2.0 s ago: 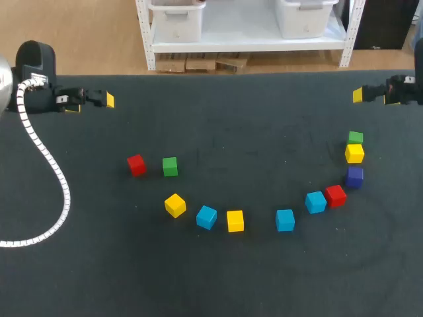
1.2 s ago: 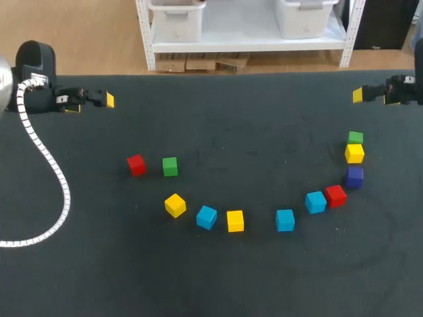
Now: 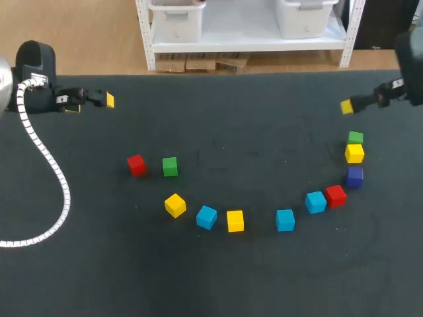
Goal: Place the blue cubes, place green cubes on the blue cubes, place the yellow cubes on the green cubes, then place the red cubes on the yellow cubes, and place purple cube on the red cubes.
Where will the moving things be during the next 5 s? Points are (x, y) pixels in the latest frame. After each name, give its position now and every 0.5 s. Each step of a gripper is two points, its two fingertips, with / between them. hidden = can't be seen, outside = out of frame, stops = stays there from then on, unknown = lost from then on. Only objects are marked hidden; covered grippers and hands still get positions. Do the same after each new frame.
light blue cube: (315, 202) (315, 202) (315, 202) (315, 202) (315, 202) (315, 202) (314, 196) (294, 177) (281, 161) (277, 157) (276, 157)
robot's right gripper: (347, 108)/(376, 99) (332, 160)/(353, 133) (338, 207)/(342, 167) (335, 219)/(319, 181) (324, 223)/(306, 190) (320, 211)/(309, 189) (319, 206)/(314, 195) (298, 181)/(295, 170) (283, 164)/(281, 154) (280, 161)/(279, 152) (278, 161)/(277, 152)

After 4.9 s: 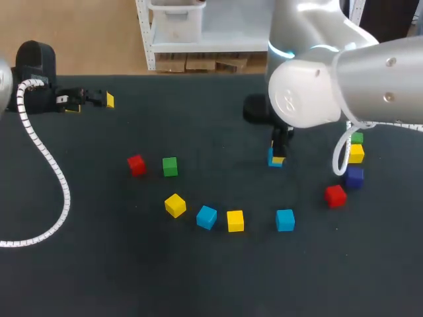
light blue cube: (285, 221) (285, 221) (285, 221) (285, 221) (285, 221) (285, 221) (284, 219) (276, 202) (262, 175) (254, 161) (253, 156)
robot's right gripper: (278, 161)/(277, 152) (277, 166)/(276, 149) (282, 154)/(282, 127) (294, 172)/(291, 142) (295, 223)/(286, 187) (294, 238)/(285, 201) (288, 233)/(281, 207) (282, 209)/(280, 197) (263, 179)/(262, 167) (254, 167)/(253, 156) (253, 161)/(253, 151)

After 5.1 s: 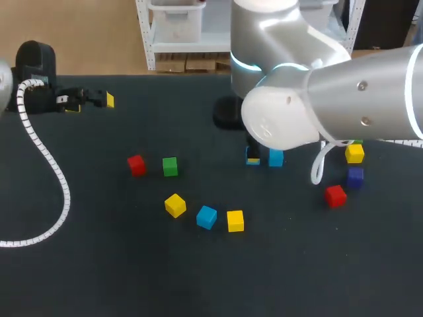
robot's right gripper: (253, 160)/(253, 150) (257, 158)/(257, 148) (260, 158)/(260, 149) (260, 159)/(260, 150) (260, 161)/(260, 151) (259, 162)/(259, 153) (258, 165)/(257, 137) (264, 158)/(263, 129) (260, 167)/(259, 138) (259, 158)/(259, 143) (259, 158)/(259, 146)

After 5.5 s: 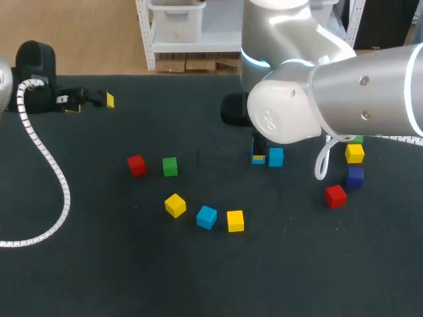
robot's right gripper: (259, 158)/(258, 147) (260, 159)/(259, 149) (258, 159)/(258, 149) (254, 155)/(255, 127) (259, 151)/(258, 121) (266, 141)/(274, 110) (295, 114)/(309, 85) (324, 92)/(345, 66) (332, 90)/(355, 64) stops

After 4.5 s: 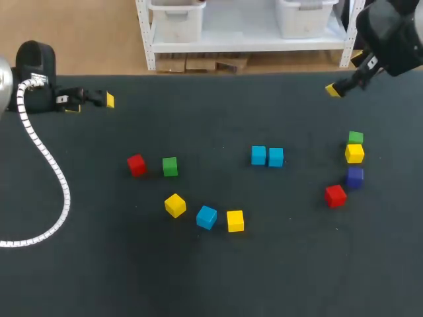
light blue cube: (206, 217) (206, 217) (206, 217) (206, 217) (206, 217) (206, 217) (206, 217) (206, 217) (206, 216) (207, 214) (210, 193)
robot's left gripper: (78, 108)/(110, 104) (79, 108)/(110, 104) (110, 113)/(142, 127) (159, 137)/(182, 169) (173, 153)/(177, 195) (201, 175)/(193, 217) (205, 180)/(192, 216) (210, 193)/(197, 229) (211, 201)/(197, 236) (206, 209)/(201, 222) (198, 186)/(198, 198)

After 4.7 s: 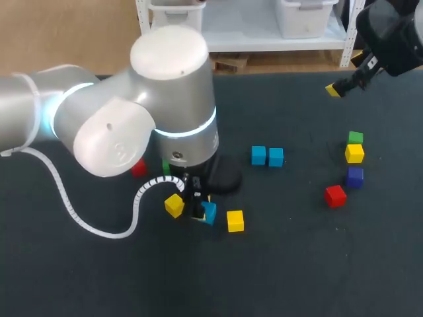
light blue cube: (207, 213) (212, 180) (220, 163) (230, 158) (238, 153) (241, 155) stops
robot's left gripper: (205, 205)/(202, 217) (199, 170)/(201, 181) (219, 156)/(220, 166) (224, 151)/(225, 161) (235, 146)/(234, 156) (237, 148)/(237, 157) (238, 148)/(238, 158) (238, 148)/(239, 158) (238, 141)/(238, 165) (238, 142)/(238, 163) (237, 148)/(238, 158)

